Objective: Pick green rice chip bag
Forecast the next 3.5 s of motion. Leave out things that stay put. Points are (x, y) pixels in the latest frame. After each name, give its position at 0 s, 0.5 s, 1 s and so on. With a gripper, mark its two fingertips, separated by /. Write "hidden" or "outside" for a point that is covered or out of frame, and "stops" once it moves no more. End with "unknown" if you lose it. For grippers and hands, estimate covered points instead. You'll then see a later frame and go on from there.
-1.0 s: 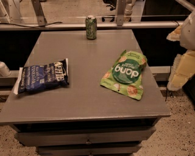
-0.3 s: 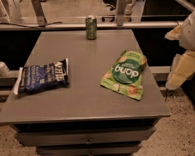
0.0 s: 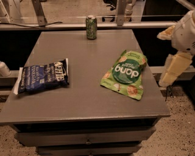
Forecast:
green rice chip bag: (125, 75) (125, 75) (125, 75) (123, 72) (121, 70) (121, 69) (122, 63) (123, 58)
robot gripper: (162, 84)/(158, 37) (152, 82)/(148, 41) (142, 80)/(138, 46) (136, 77)/(134, 52) (134, 73)/(133, 54) (134, 69)/(133, 55) (136, 57)/(135, 48) (137, 48)/(137, 43)

